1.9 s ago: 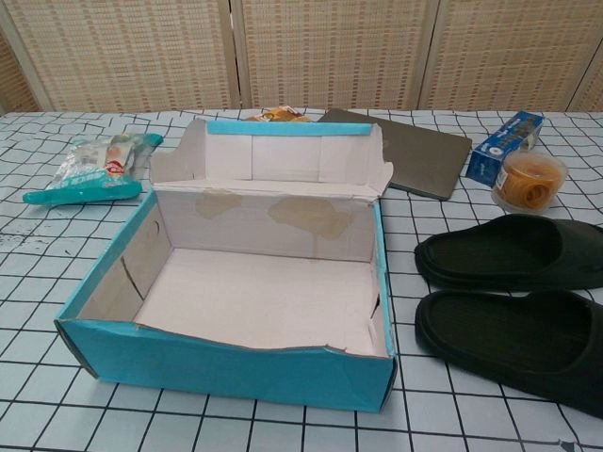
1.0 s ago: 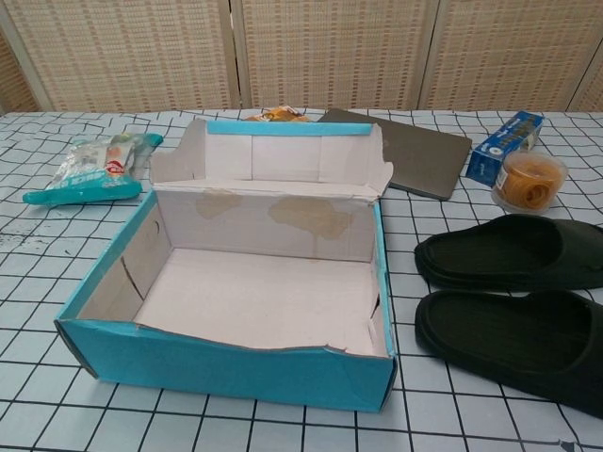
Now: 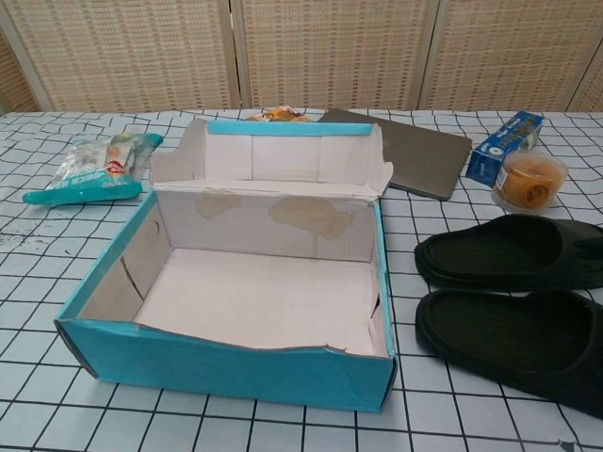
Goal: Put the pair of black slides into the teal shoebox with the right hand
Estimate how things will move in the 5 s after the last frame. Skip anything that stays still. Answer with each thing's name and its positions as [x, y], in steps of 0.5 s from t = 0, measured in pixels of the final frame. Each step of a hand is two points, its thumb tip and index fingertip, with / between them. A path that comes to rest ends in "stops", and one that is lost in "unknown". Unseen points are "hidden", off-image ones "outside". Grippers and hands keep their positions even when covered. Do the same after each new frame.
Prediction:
black slide sandal: [551, 352] [548, 350] [540, 345] [534, 336] [547, 321] [571, 272] [513, 220] [314, 231] [240, 274] [261, 298] [264, 300]
teal shoebox: [245, 275] [245, 275] [245, 275] [245, 275] [245, 275] [245, 275] [245, 275] [245, 275] [246, 276] [264, 277] [265, 276]
right robot hand: [601, 363]/[574, 245] [597, 370]/[557, 249] [581, 376]/[535, 262] [562, 375]/[520, 278] [572, 357]/[535, 268] [592, 305]/[570, 218] [552, 254]/[511, 164] [348, 261]/[304, 179] [265, 298]/[232, 231] [281, 320]/[261, 256] [287, 323]/[251, 228]

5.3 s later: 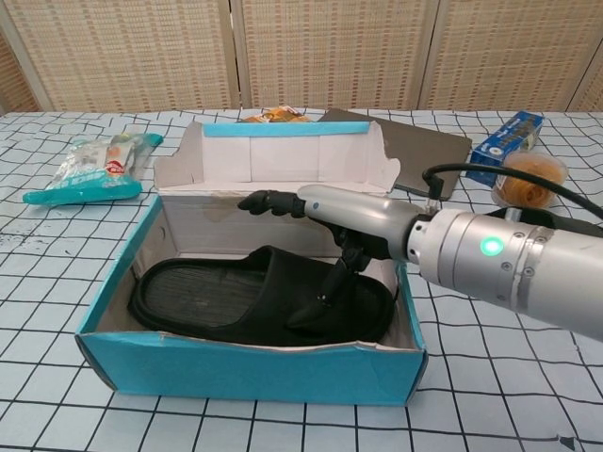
black slide sandal: [262, 299] [262, 299] [262, 299] [262, 299] [262, 299] [262, 299] [262, 299] [262, 299] [262, 299] [265, 305] [270, 310]
black slide sandal: [529, 248] [529, 248] [529, 248] [529, 248] [529, 248] [532, 245] [523, 178] [430, 128] [272, 168] [231, 208] [247, 225]
right robot hand: [287, 323]/[237, 205] [305, 281]/[252, 154] [499, 263]/[423, 147] [597, 266]/[510, 164] [568, 273]/[493, 187] [547, 271]/[495, 205] [544, 212]/[503, 138] [465, 172]/[420, 79] [310, 210]/[256, 122] [266, 246]/[209, 169] [278, 261]/[221, 191]

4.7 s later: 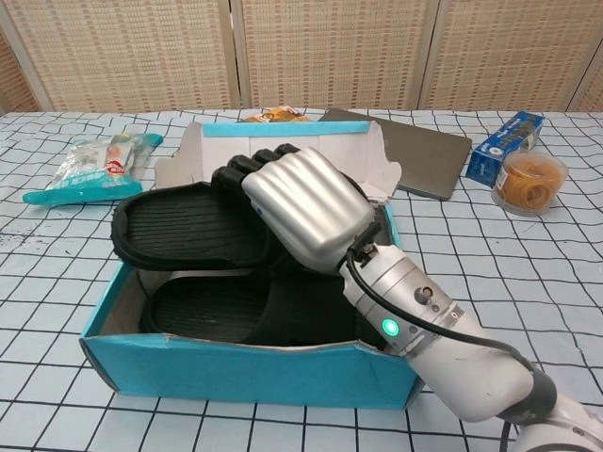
black slide sandal: [269, 310] [270, 310] [257, 326] [257, 330] [272, 312] [284, 292] [283, 296] [276, 313] [274, 316] [284, 315] [283, 315]
black slide sandal: [239, 224] [253, 226] [247, 243] [252, 255] [261, 234] [270, 226] [269, 232] [266, 252] [266, 258] [275, 261] [274, 257]
teal shoebox: [264, 277] [265, 274] [252, 283] [252, 284] [264, 267] [278, 247] [278, 248] [271, 267] [269, 271] [279, 268] [278, 269]
right robot hand: [273, 260]/[215, 190] [281, 262]/[225, 192] [272, 280]/[231, 211] [276, 290]/[230, 217] [280, 275]/[228, 161] [302, 261]/[261, 143] [309, 263]/[272, 147] [300, 259]/[258, 121] [242, 257]/[248, 228] [241, 270]/[258, 268] [279, 230]/[271, 207]

